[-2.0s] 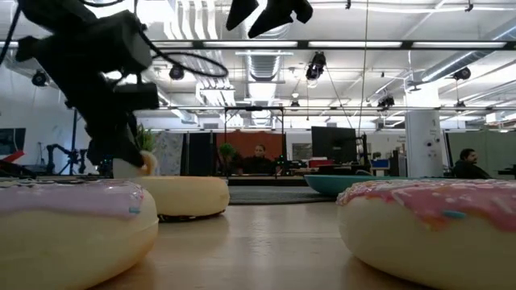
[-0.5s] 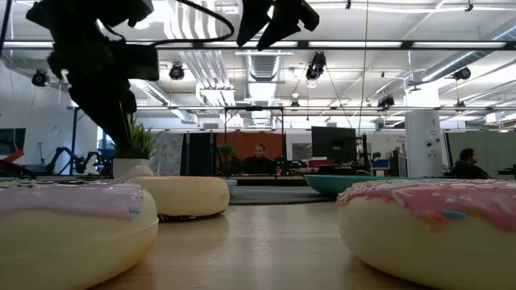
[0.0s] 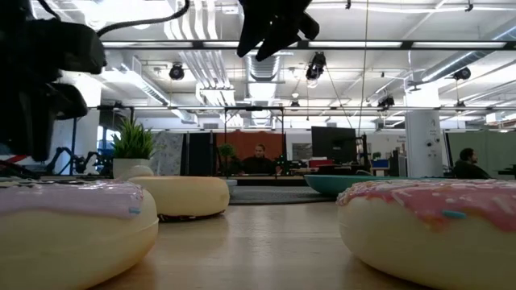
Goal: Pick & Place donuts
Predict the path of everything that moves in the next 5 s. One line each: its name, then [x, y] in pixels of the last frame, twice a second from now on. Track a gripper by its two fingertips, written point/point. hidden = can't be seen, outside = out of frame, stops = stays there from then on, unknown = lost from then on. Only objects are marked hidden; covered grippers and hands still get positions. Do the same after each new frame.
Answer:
small pink-frosted donut: hidden hidden hidden hidden hidden hidden [151, 103] [160, 145] [168, 176] hidden hidden
robot's left gripper: [39, 149]/[28, 145] [27, 147]/[16, 144] outside outside outside [29, 142]/[28, 142] [140, 102]/[140, 102] [178, 126]/[178, 126] [171, 172]/[173, 171] [165, 121]/[168, 117] [126, 100]/[125, 93]
robot's right gripper: [240, 56]/[256, 59] [232, 50]/[248, 57] [232, 51]/[248, 57] [234, 55]/[250, 60] [235, 56]/[250, 61] [235, 50]/[250, 55] [236, 44]/[251, 51] [237, 41]/[253, 48] [242, 46]/[257, 52] [248, 53]/[260, 58] [381, 78]/[366, 88]

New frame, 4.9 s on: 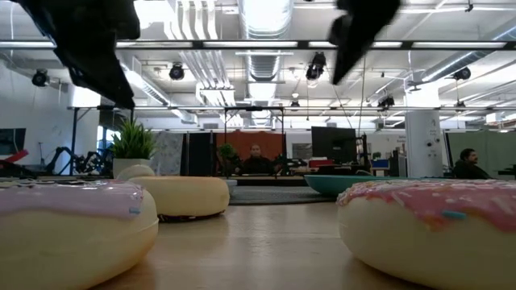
small pink-frosted donut: hidden hidden hidden hidden hidden [227, 143] [198, 167] hidden hidden hidden hidden
robot's left gripper: [131, 99]/[131, 92] [125, 102]/[123, 96] [125, 103]/[124, 96] [124, 103]/[124, 96] [112, 102]/[111, 94] [97, 92]/[98, 82] [79, 85]/[80, 74] [79, 86]/[81, 76] stops
robot's right gripper: [338, 75]/[333, 85] outside/[480, 107] outside/[505, 184] outside/[488, 207] [376, 157]/[376, 157] [208, 141]/[208, 141] [193, 171]/[193, 171] [203, 171]/[205, 170] [234, 126]/[228, 130] [442, 104]/[391, 115] outside

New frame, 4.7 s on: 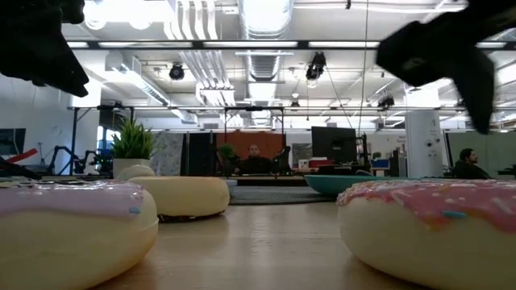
small tan donut: hidden hidden hidden hidden [317, 120] [251, 95] [197, 77] [194, 83] stops
robot's left gripper: [84, 85]/[85, 76] [83, 87]/[84, 78] [77, 90]/[77, 81] [74, 91]/[74, 82] [114, 62]/[113, 55] [161, 66]/[166, 64] [172, 63]/[177, 64] [176, 73]/[183, 74] [182, 79]/[189, 79] stops
robot's right gripper: outside/[495, 129] outside outside outside [276, 82]/[276, 82] [213, 59]/[213, 60] [195, 70]/[195, 70] [194, 76]/[194, 77] [195, 74]/[195, 74] [194, 72]/[194, 72] [194, 76]/[194, 77]

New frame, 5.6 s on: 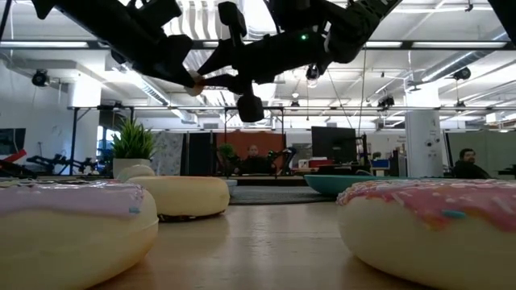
small tan donut: [194, 84] [181, 121] [184, 151] [187, 176] hidden hidden hidden hidden hidden hidden hidden
large pink sprinkled donut: [445, 234] [445, 234] [445, 234] [445, 234] [445, 234] [445, 234] [445, 234] [445, 234] [411, 197] [368, 152] [361, 172]
robot's left gripper: [190, 77]/[190, 77] [173, 114]/[173, 114] [176, 166]/[176, 166] [178, 174]/[175, 178] [172, 143]/[161, 152] [153, 80]/[149, 77] [153, 80]/[149, 77] [150, 83]/[146, 80] [149, 84]/[145, 82] [150, 87]/[148, 85] [149, 89]/[147, 87]
robot's right gripper: [194, 78]/[195, 83] [226, 55]/[237, 75] [295, 44]/[306, 61] [301, 52]/[312, 70] [303, 50]/[312, 70] [406, 51]/[392, 85] [463, 124]/[413, 157] [435, 211]/[393, 218] [393, 155]/[392, 155] [369, 152]/[369, 152] [359, 172]/[366, 172]

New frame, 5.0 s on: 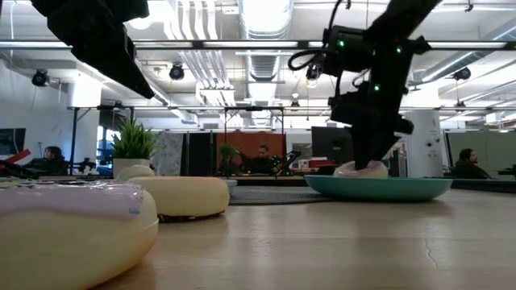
large chocolate-frosted donut: [177, 198] [177, 198] [177, 198] [177, 198] [177, 198] [177, 198] [177, 198] [177, 198] [177, 198] [183, 191] [222, 109]
robot's left gripper: [149, 89]/[147, 87] [150, 89]/[148, 87] [148, 90]/[148, 88] [149, 90]/[148, 87] [149, 90]/[148, 87] [150, 88]/[150, 85] [146, 72]/[143, 61] [125, 108]/[109, 98] [171, 141]/[152, 144] [168, 186]/[165, 190] [199, 50]/[199, 50]
robot's right gripper: [359, 172]/[366, 172] [345, 146]/[351, 142] [302, 97]/[308, 101] [289, 58]/[296, 69] [291, 46]/[300, 61] [304, 31]/[311, 50] [363, 24]/[364, 47] [455, 32]/[446, 54] [503, 32]/[480, 54] [491, 43]/[471, 61] outside/[444, 15]

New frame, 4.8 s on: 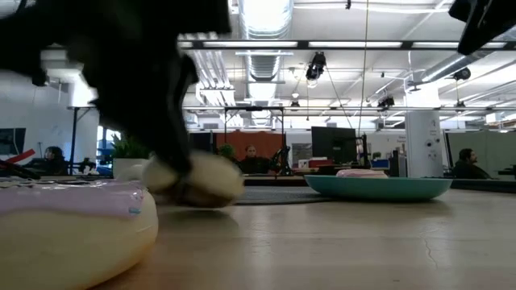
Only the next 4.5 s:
large chocolate-frosted donut: [193, 180] [265, 4] [294, 14] [324, 25] [375, 87] [402, 148] [406, 166] [415, 173] [416, 177] [417, 180]
robot's left gripper: [181, 160]/[181, 160] outside outside outside [275, 48]/[278, 41] [236, 61]/[239, 53] [207, 65]/[211, 57] [191, 55]/[195, 46] [178, 54]/[181, 45] [92, 59]/[78, 42]
robot's right gripper: [486, 34]/[466, 53] outside outside outside/[329, 10] [381, 62]/[380, 63] [404, 146]/[404, 147] [404, 159]/[410, 166] [420, 170]/[427, 174] [405, 146]/[410, 149] [402, 108]/[397, 114]

